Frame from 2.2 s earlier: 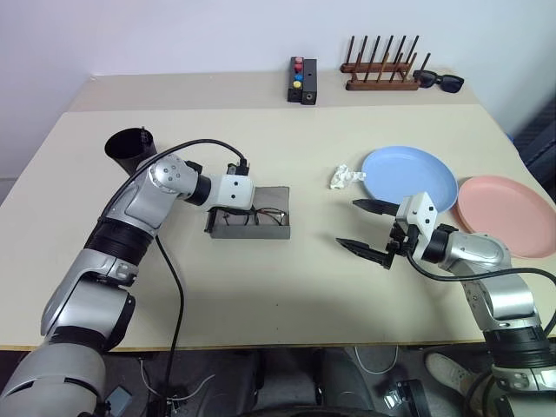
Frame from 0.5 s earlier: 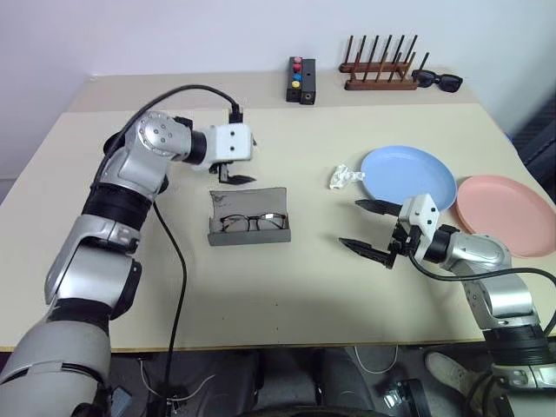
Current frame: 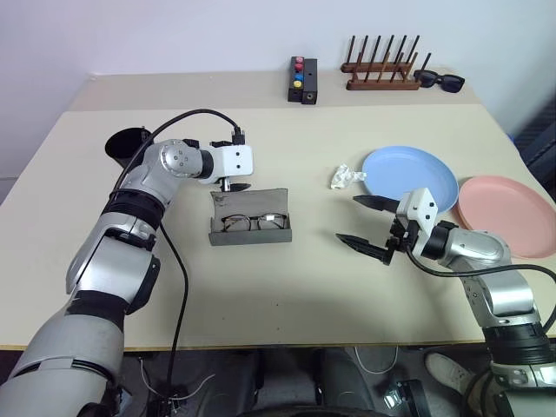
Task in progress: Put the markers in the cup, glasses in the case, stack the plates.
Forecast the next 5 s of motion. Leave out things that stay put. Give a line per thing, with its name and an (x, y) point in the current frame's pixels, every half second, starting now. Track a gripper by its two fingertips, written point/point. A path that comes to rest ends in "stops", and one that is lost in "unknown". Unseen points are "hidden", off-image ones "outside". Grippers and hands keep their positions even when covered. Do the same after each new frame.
thin-framed eyeglasses: (254, 222) (254, 222) (254, 223) (248, 236) hidden hidden hidden hidden hidden hidden hidden
gray glasses case: (249, 217) (249, 217) (250, 221) (244, 238) (244, 242) (244, 244) stops
left gripper: (252, 185)/(249, 163) (243, 175)/(242, 169) (246, 195)/(245, 189) (246, 215)/(248, 208) (244, 219)/(246, 212) (244, 219)/(245, 212) (245, 227)/(246, 219) (263, 194)/(259, 179) (302, 223)/(288, 182) (342, 230)/(325, 190) (350, 237)/(335, 196)
right gripper: (335, 235)/(352, 197) (335, 237)/(352, 200) (335, 236)/(352, 200) (335, 235)/(352, 198) (337, 236)/(354, 200) (339, 237)/(355, 201) (341, 234)/(358, 198) (359, 218)/(380, 185) (405, 197)/(436, 169) (452, 207)/(490, 187) (463, 226)/(503, 208)

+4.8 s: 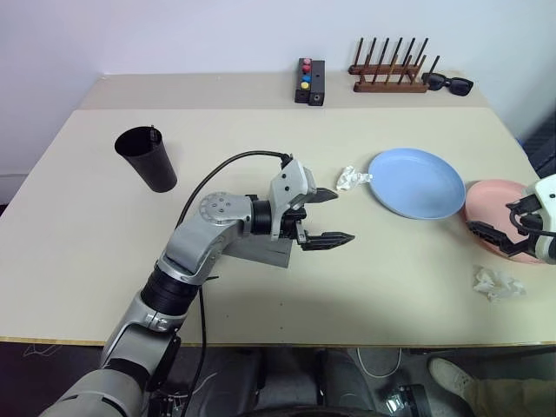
pink plate: (516, 221) (516, 221) (516, 221) (516, 221) (518, 215) (522, 205) (495, 166) (447, 170) (420, 180) stops
left gripper: (355, 237)/(339, 196) (343, 236)/(330, 196) (343, 240)/(332, 198) (339, 247)/(330, 204) (338, 247)/(330, 204) (338, 245)/(329, 202) (337, 238)/(326, 197) (328, 230)/(315, 191) (322, 228)/(309, 189) (321, 227)/(306, 189) (313, 237)/(302, 197)
right gripper: (465, 223)/(505, 205) (461, 229)/(500, 212) (456, 235)/(493, 218) (455, 235)/(486, 222) (472, 224)/(482, 220) (475, 210)/(484, 206) (452, 179)/(460, 175) (410, 189)/(417, 183) (387, 200)/(394, 194) (383, 201)/(399, 185) (429, 196)/(451, 176)

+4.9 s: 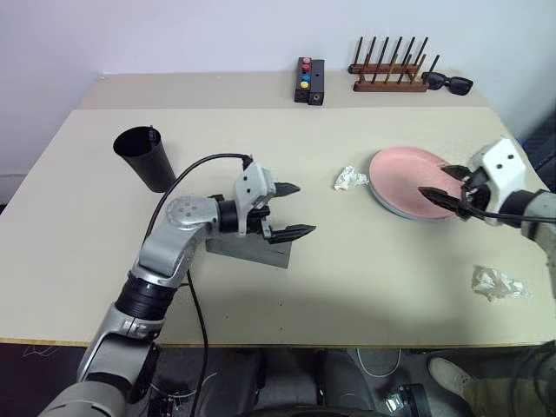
crumpled white tissue: (497, 283) (497, 283) (497, 283) (497, 283) (499, 287) (474, 250) (450, 214) (425, 184) (413, 179) (405, 183) (399, 187)
left gripper: (316, 227)/(301, 189) (298, 277)/(304, 231) (321, 268)/(330, 224) (322, 265)/(330, 220) (321, 263)/(328, 219) (320, 250)/(322, 207) (320, 237)/(316, 195) (320, 221)/(308, 182) (317, 215)/(300, 179) (315, 218)/(297, 182) (313, 216)/(293, 181)
right gripper: (418, 188)/(440, 168) (474, 229)/(497, 211) (501, 257)/(521, 238) (493, 281)/(507, 262) (493, 289)/(506, 269) (470, 251)/(479, 236) (446, 212)/(452, 202) (422, 181)/(426, 175) (411, 176)/(416, 170) (404, 184)/(421, 170) (382, 193)/(404, 169)

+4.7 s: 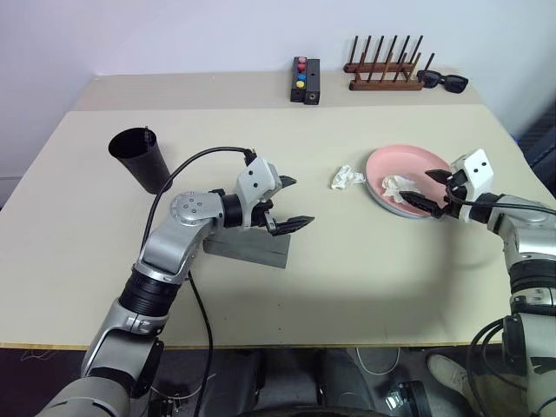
crumpled white tissue: (347, 177) (345, 177) (343, 176) (343, 176) (344, 176) (347, 172) (360, 155) (387, 144) (409, 157) (421, 167) (418, 173)
left gripper: (315, 218)/(297, 182) (311, 214)/(290, 180) (307, 210)/(284, 178) (298, 207)/(272, 177) (296, 207)/(270, 176) (297, 207)/(271, 176) (299, 207)/(273, 177) (298, 215)/(275, 184) (296, 228)/(276, 194) (295, 235)/(277, 198) (289, 230)/(271, 193)
right gripper: (399, 192)/(424, 172) (371, 193)/(390, 167) (343, 194)/(356, 163) (332, 185)/(343, 156) (338, 177)/(341, 170) (343, 173)/(345, 167) (358, 149)/(360, 144) (383, 140)/(386, 134) (405, 152)/(409, 147) (416, 163)/(425, 154) (412, 176)/(440, 151)

